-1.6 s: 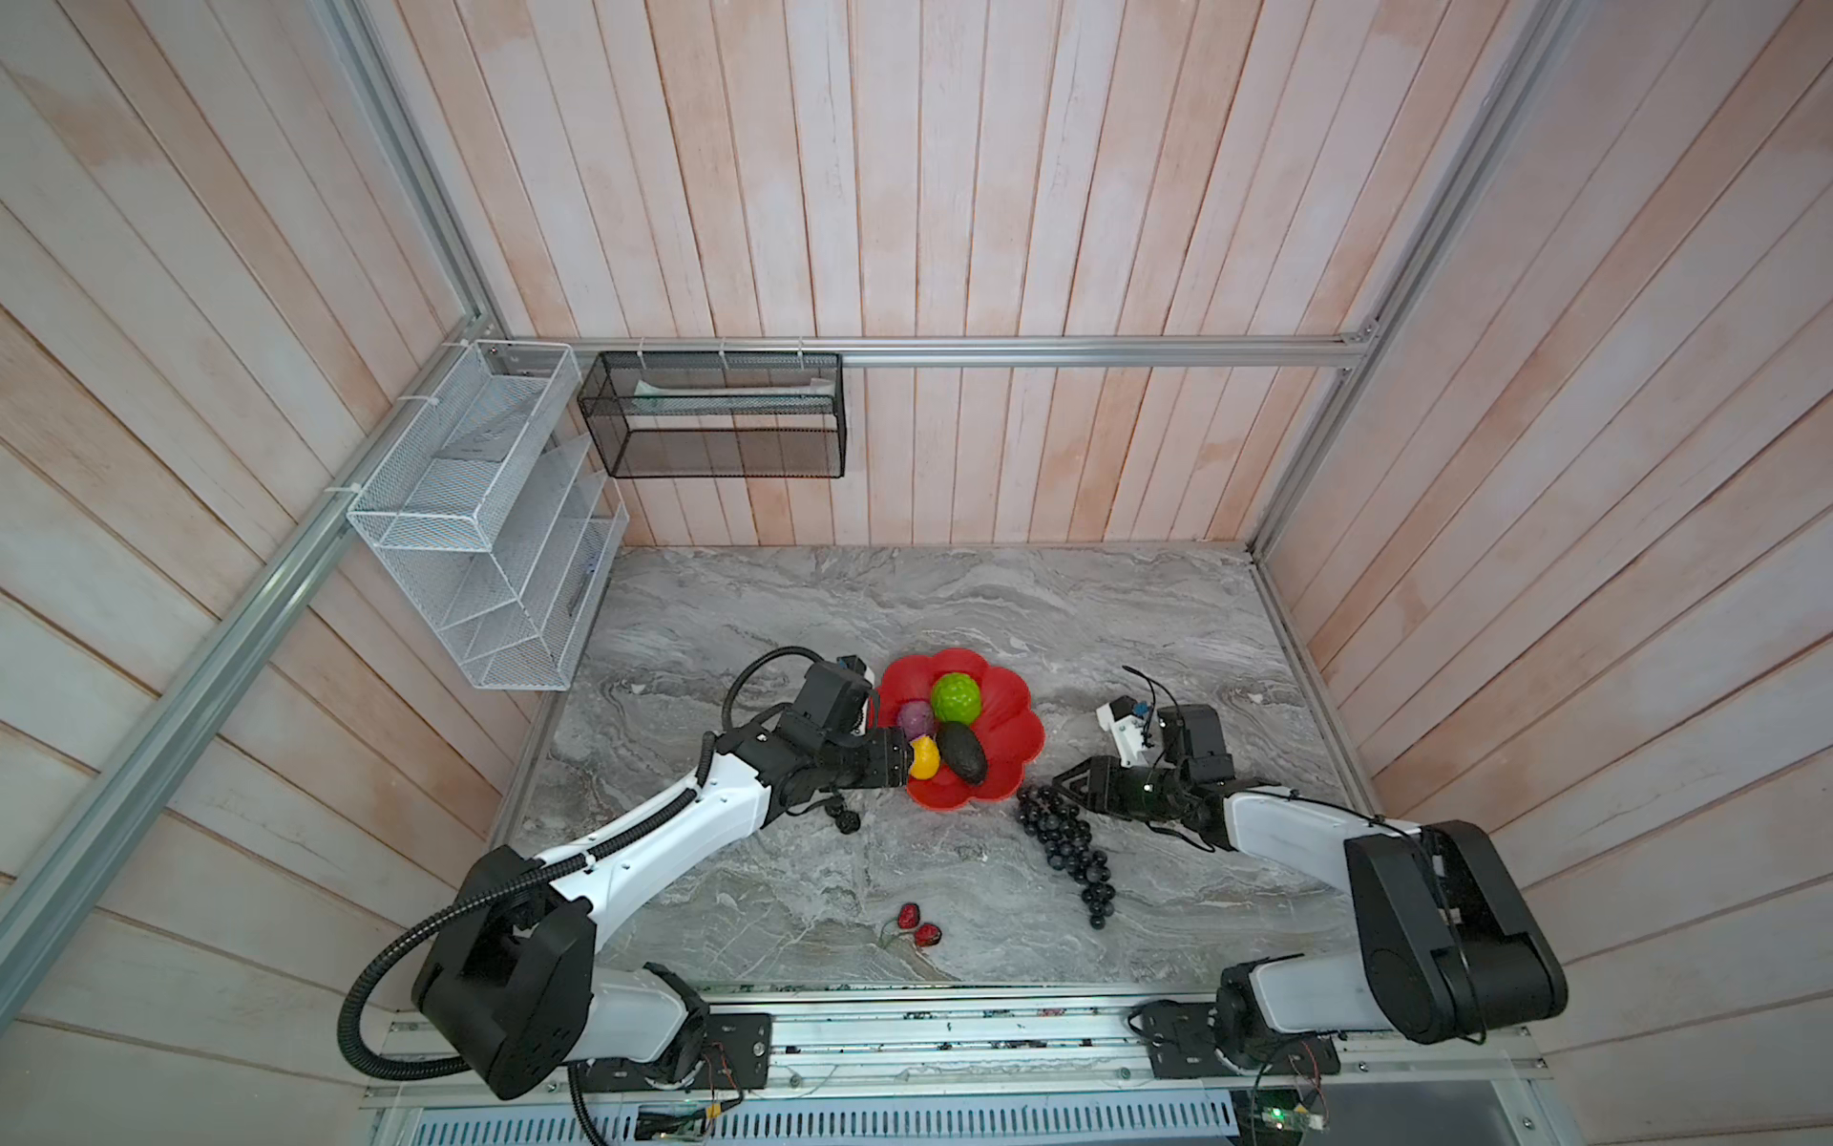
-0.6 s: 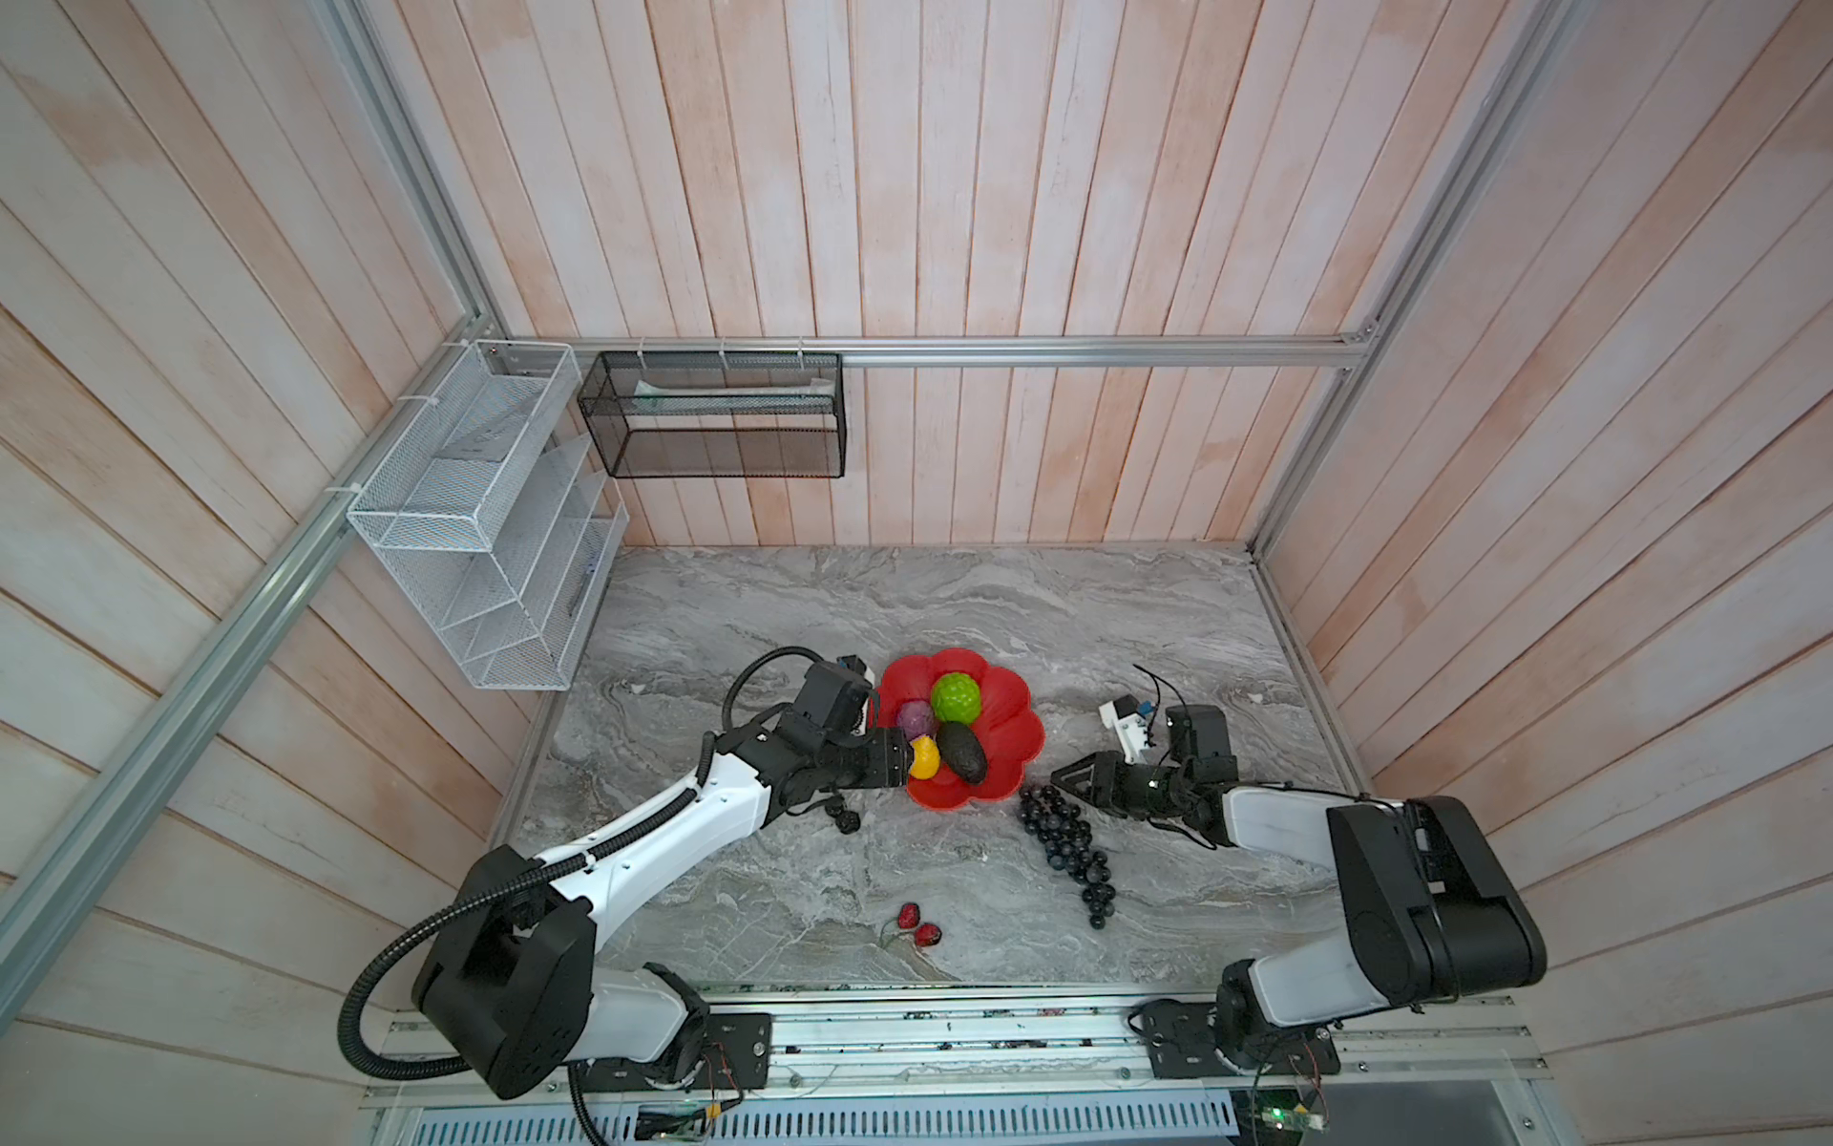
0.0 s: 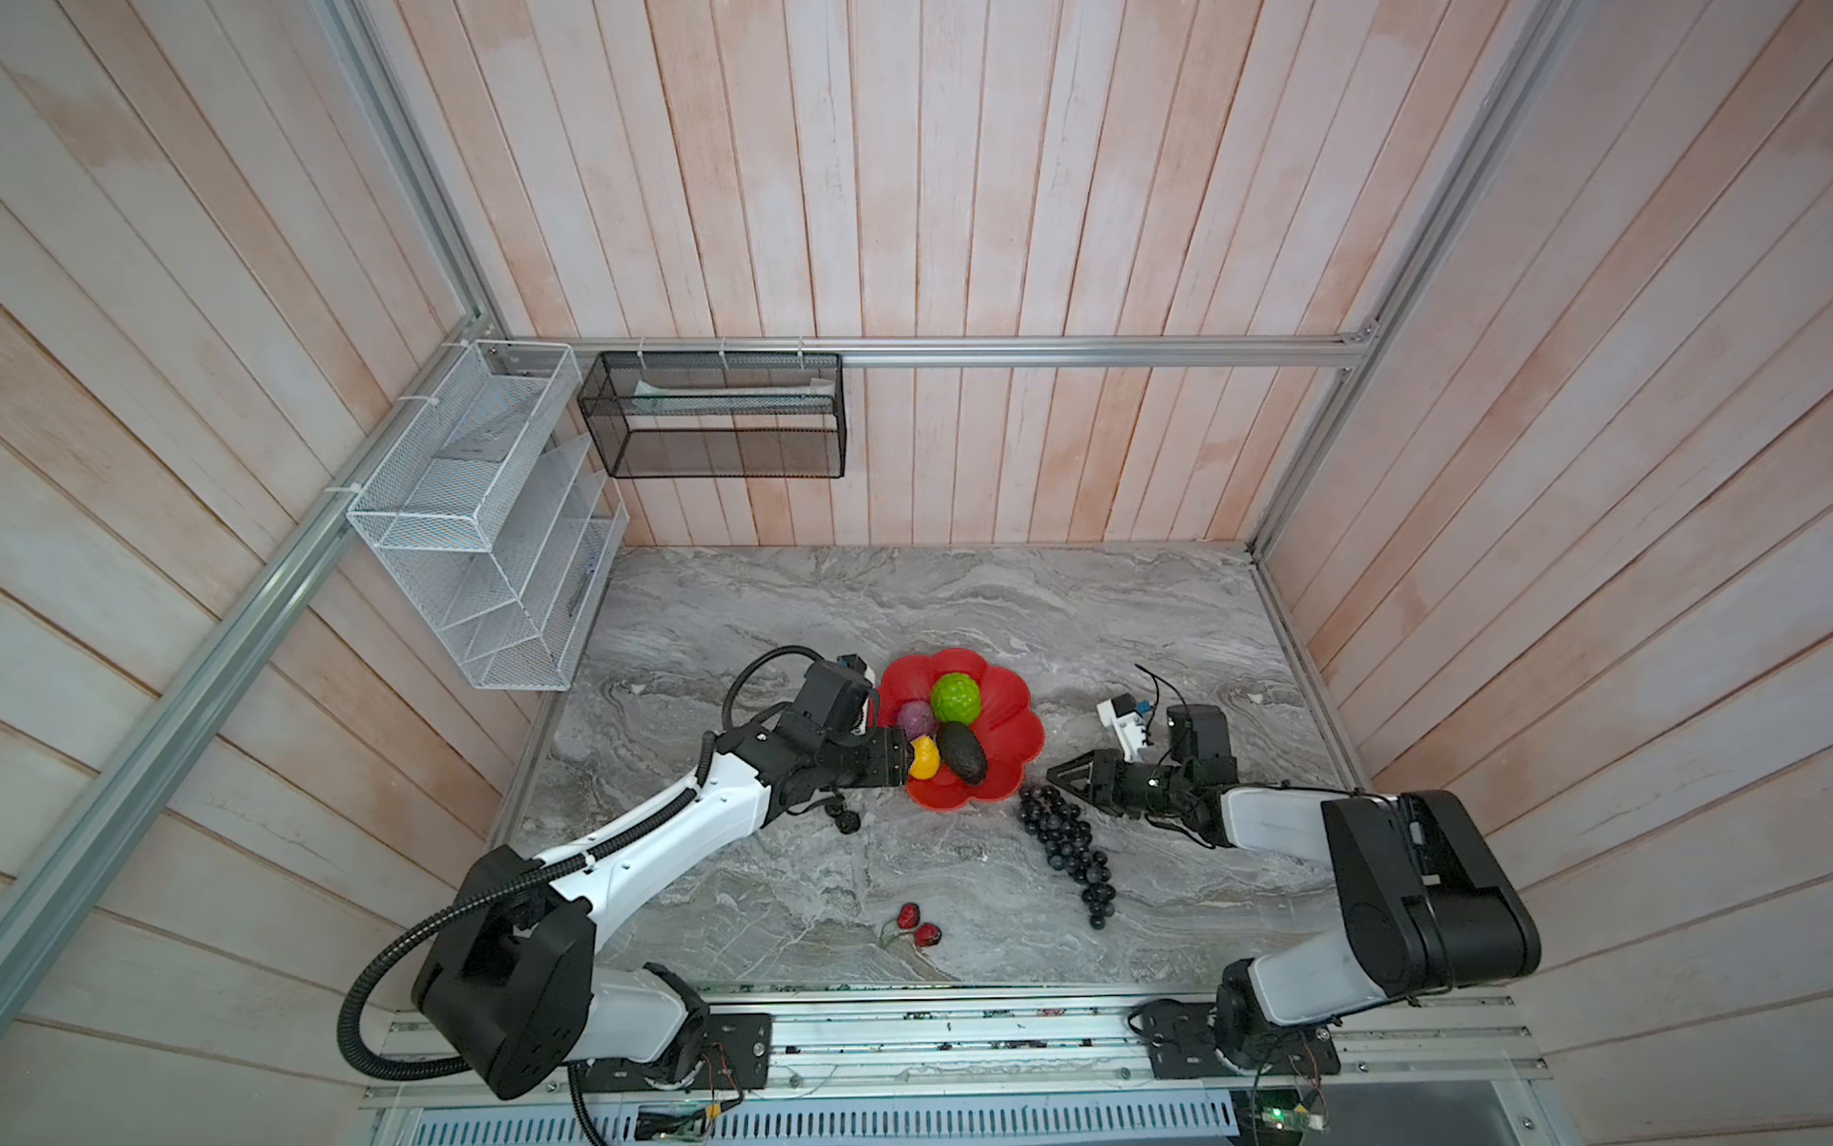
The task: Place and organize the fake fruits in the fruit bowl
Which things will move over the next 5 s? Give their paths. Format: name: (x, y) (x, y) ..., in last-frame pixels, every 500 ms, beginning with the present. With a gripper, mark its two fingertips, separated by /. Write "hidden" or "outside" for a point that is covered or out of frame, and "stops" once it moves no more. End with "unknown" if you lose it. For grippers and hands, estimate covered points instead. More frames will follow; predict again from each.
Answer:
bunch of dark grapes: (1068, 845) (1068, 845) (1068, 845) (1068, 845) (1068, 845) (1068, 845) (1068, 840) (1060, 764) (1050, 725) (989, 728) (960, 743)
robot's right gripper: (1049, 775)/(1059, 782) (1052, 781)/(1062, 788) (1049, 779)/(1056, 785) (1047, 776)/(1052, 781) (1049, 782)/(1054, 787) (1051, 785)/(1052, 786) (1057, 774)/(1057, 774) (1070, 735)/(1071, 735) (1060, 665)/(1061, 665) (998, 678)/(998, 678) (972, 692)/(972, 692)

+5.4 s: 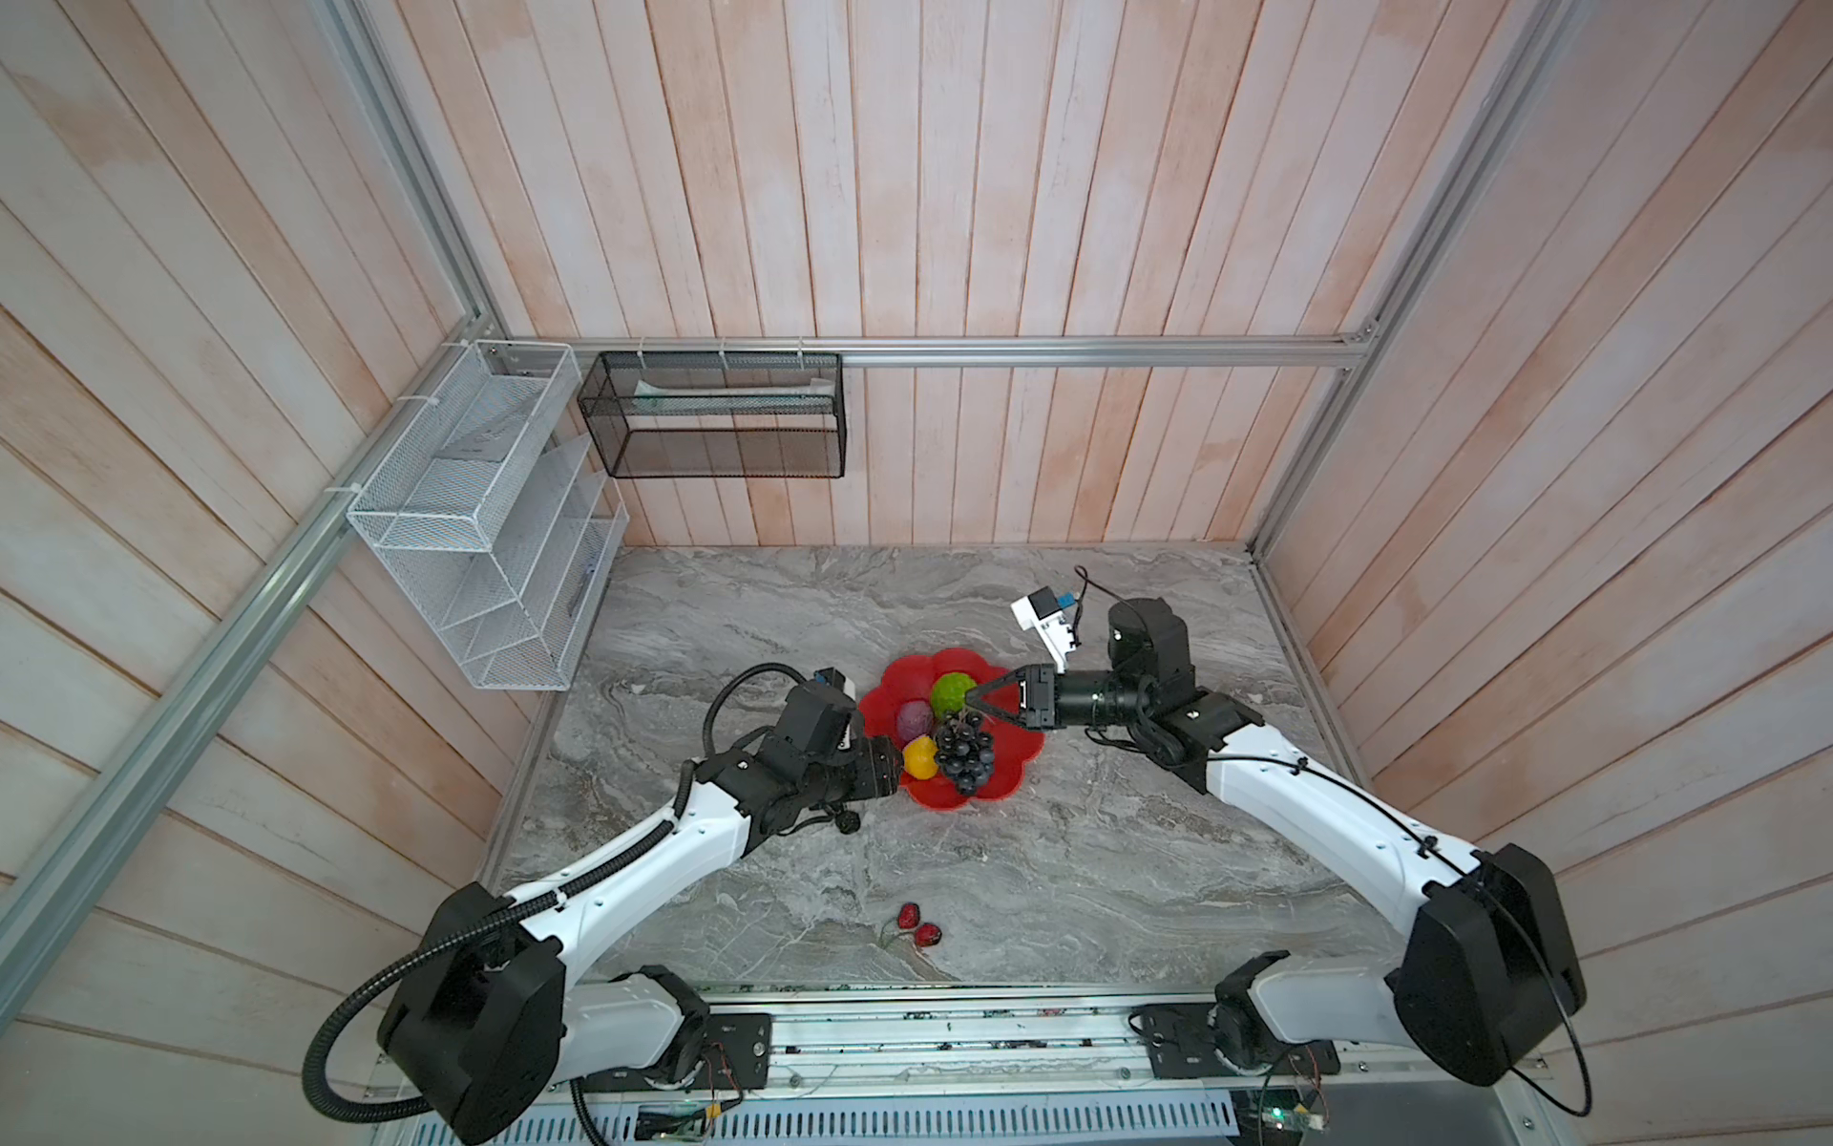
robot's left gripper: (853, 768)/(901, 761) (851, 767)/(900, 760) (853, 767)/(900, 760) (852, 767)/(900, 760) (853, 762)/(901, 756) (843, 771)/(890, 765) (806, 813)/(856, 801) (813, 822)/(851, 814) (828, 796)/(852, 793) (840, 787)/(841, 787) (849, 751)/(849, 751)
robot's right gripper: (966, 697)/(967, 697) (975, 707)/(975, 707) (1006, 714)/(1007, 714) (1012, 710)/(1012, 710) (999, 694)/(999, 694) (993, 681)/(998, 681) (987, 663)/(1008, 658) (1006, 649)/(1025, 644) (1003, 668)/(1016, 665) (1001, 674)/(1012, 671) (995, 679)/(1005, 676)

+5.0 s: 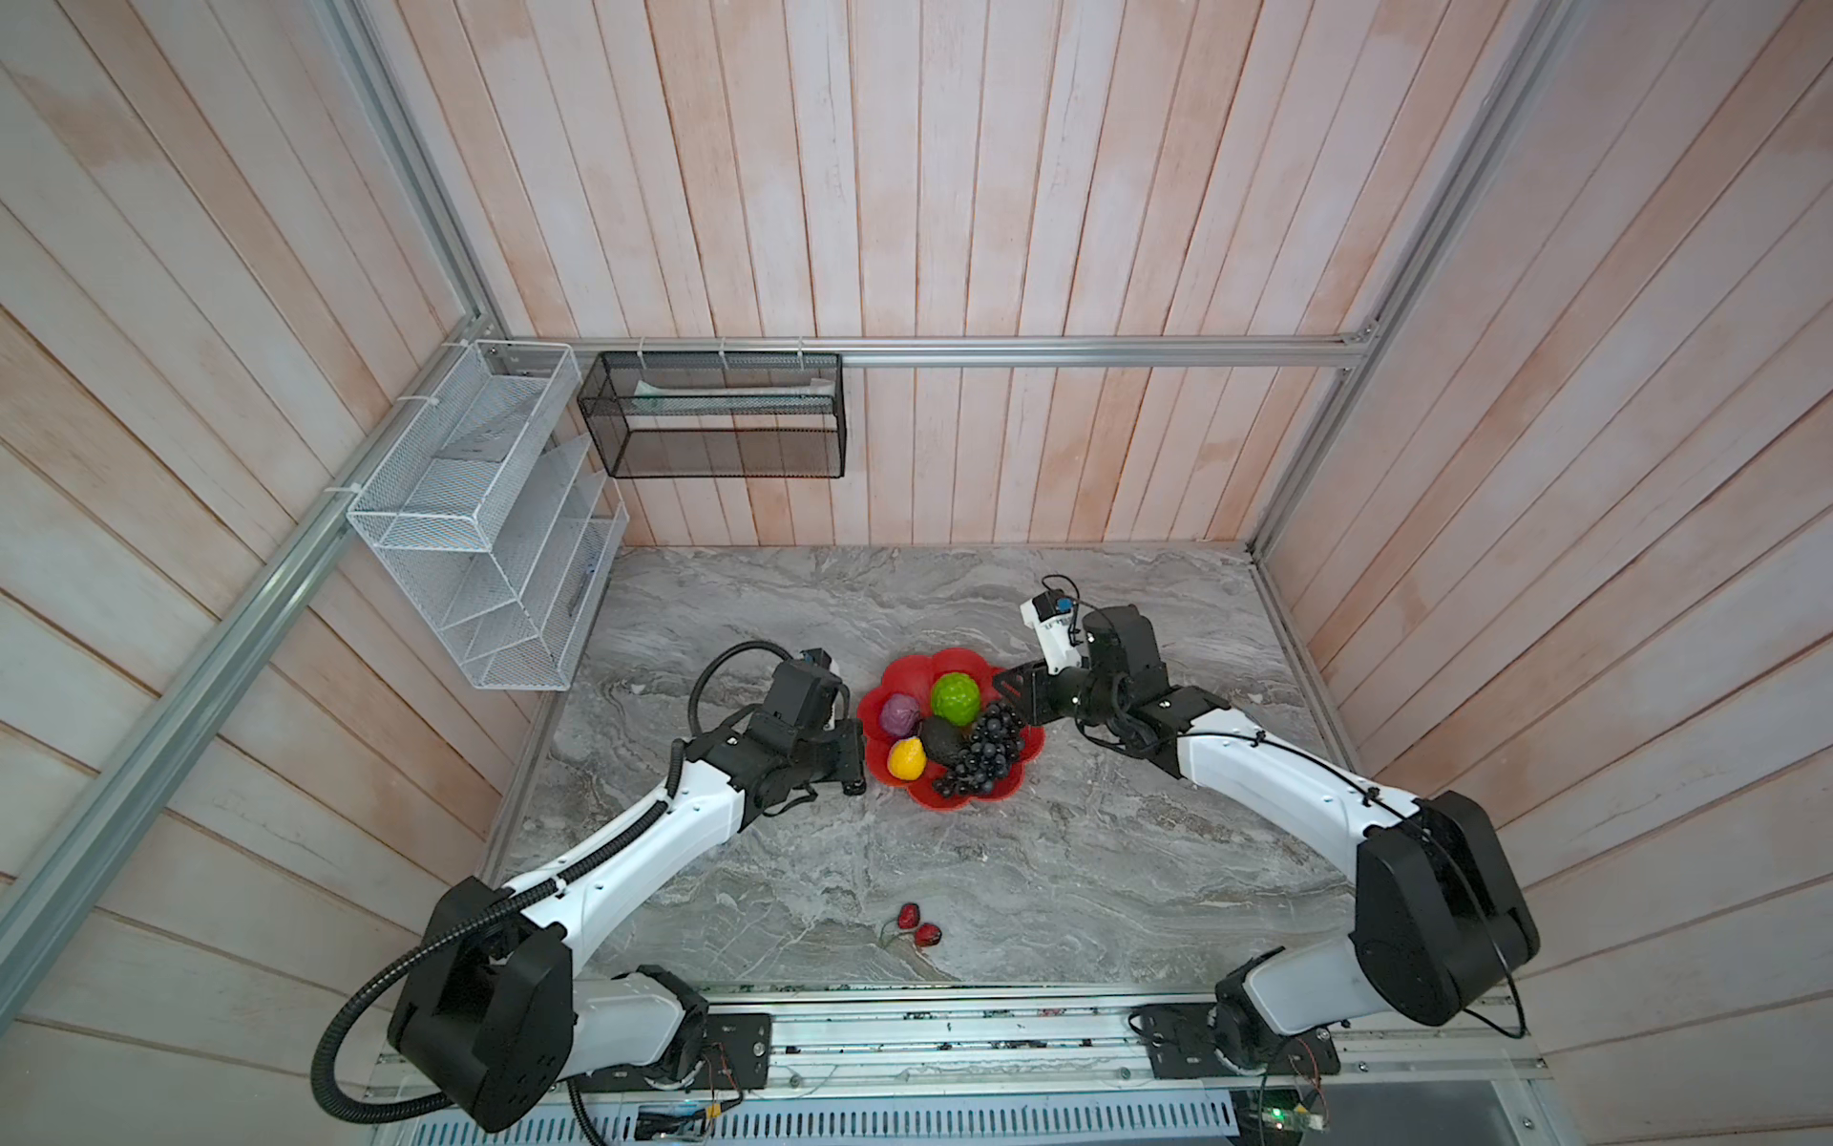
pair of black cherries: (851, 779) (873, 746) stops
pair of red cherries: (916, 925) (916, 925) (916, 925) (916, 925) (916, 925) (916, 925) hidden hidden (922, 940) (918, 874) (899, 745)
robot's left gripper: (853, 746)/(853, 746) (881, 709)/(881, 709) (882, 713)/(890, 714) (863, 703)/(899, 705) (819, 712)/(863, 710) (770, 747)/(817, 733) (756, 742)/(801, 725) stops
robot's right gripper: (993, 680)/(1003, 678) (971, 698)/(982, 694) (954, 713)/(968, 707) (950, 723)/(968, 714) (923, 843)/(943, 824) (862, 937)/(873, 899) (878, 956)/(885, 913) (886, 936)/(888, 922) (892, 915)/(892, 914) (895, 843)/(895, 843) (880, 701)/(880, 701)

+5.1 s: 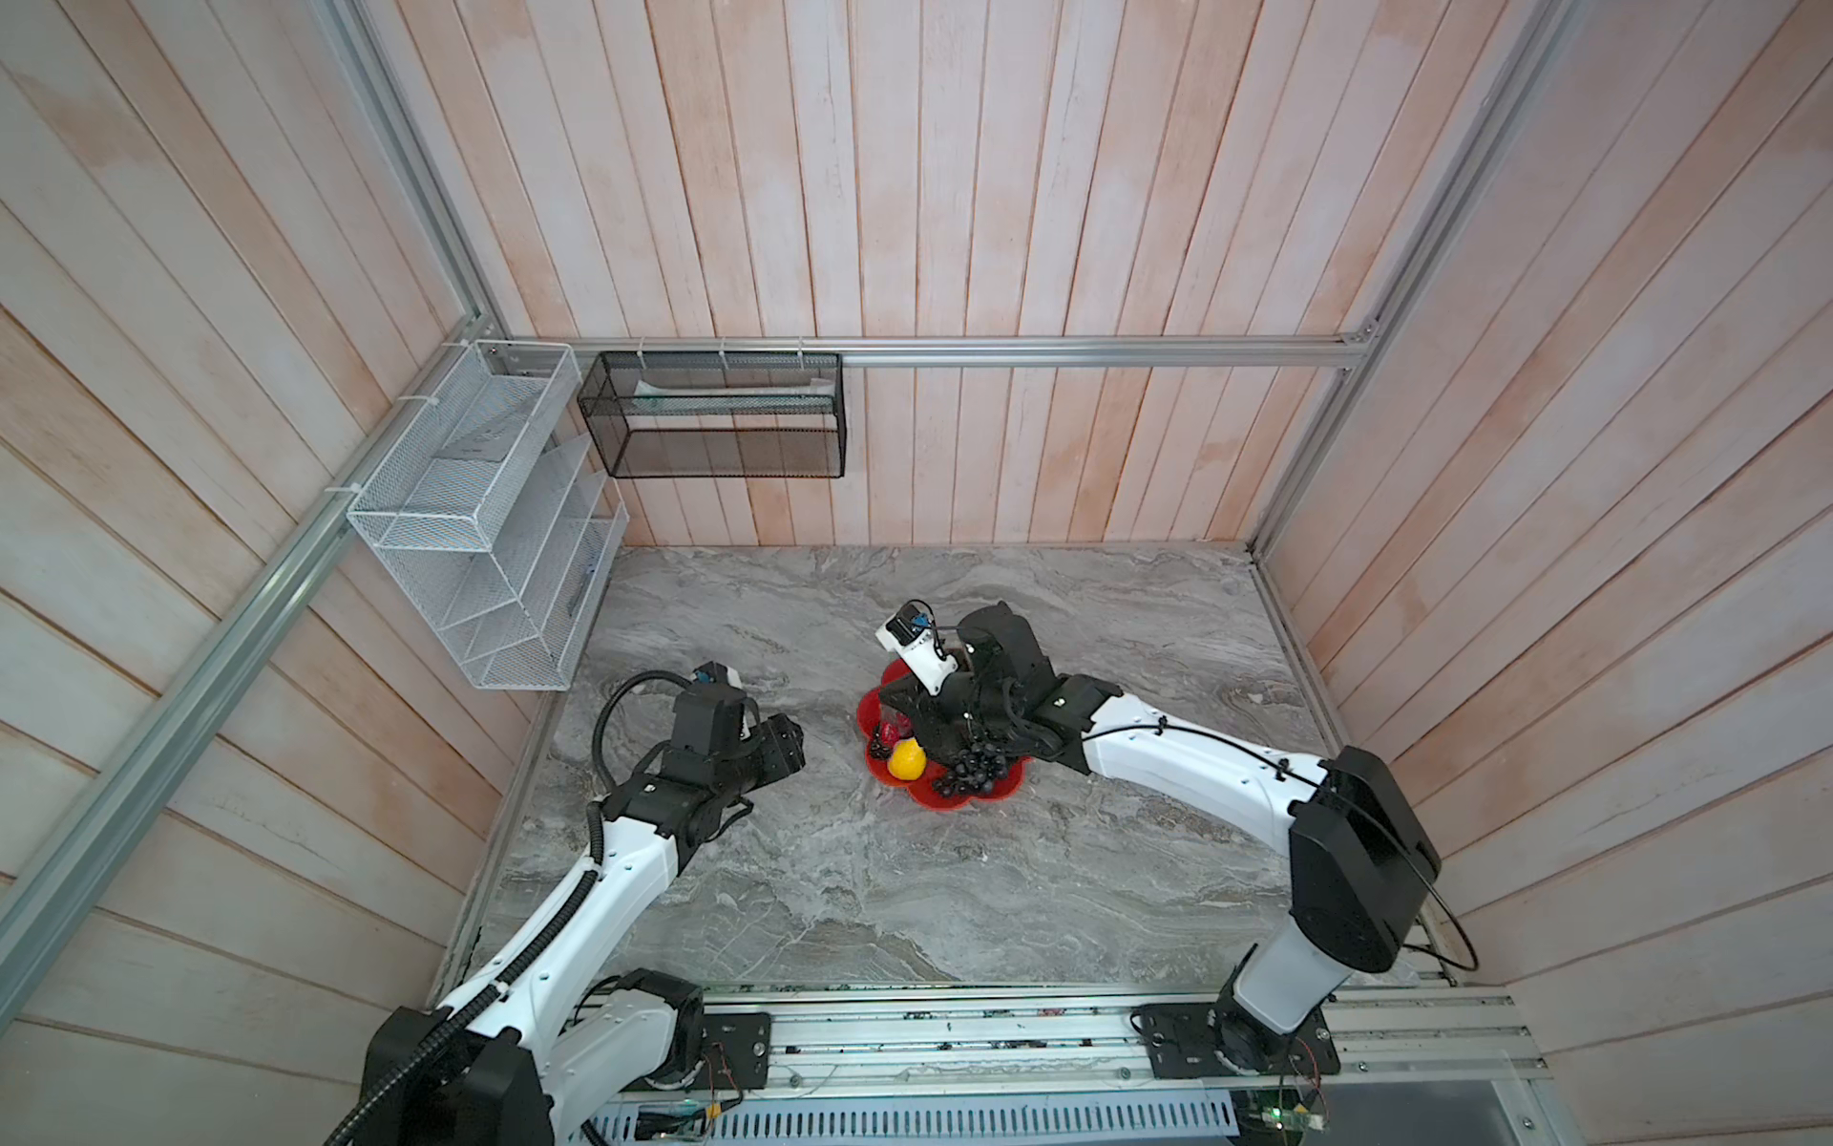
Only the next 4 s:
robot's left gripper: (753, 751)/(799, 732) (752, 753)/(798, 734) (753, 753)/(798, 734) (760, 762)/(805, 742) (752, 702)/(816, 679) (697, 717)/(768, 714) (665, 709)/(734, 700) (667, 702)/(736, 694) unknown
robot's right gripper: (879, 696)/(880, 695) (886, 697)/(886, 697) (888, 698)/(891, 695) (884, 693)/(900, 676) (960, 626)/(1009, 595) (1179, 679)/(1256, 684) (1172, 704)/(1241, 711) (1166, 691)/(1234, 694) unknown

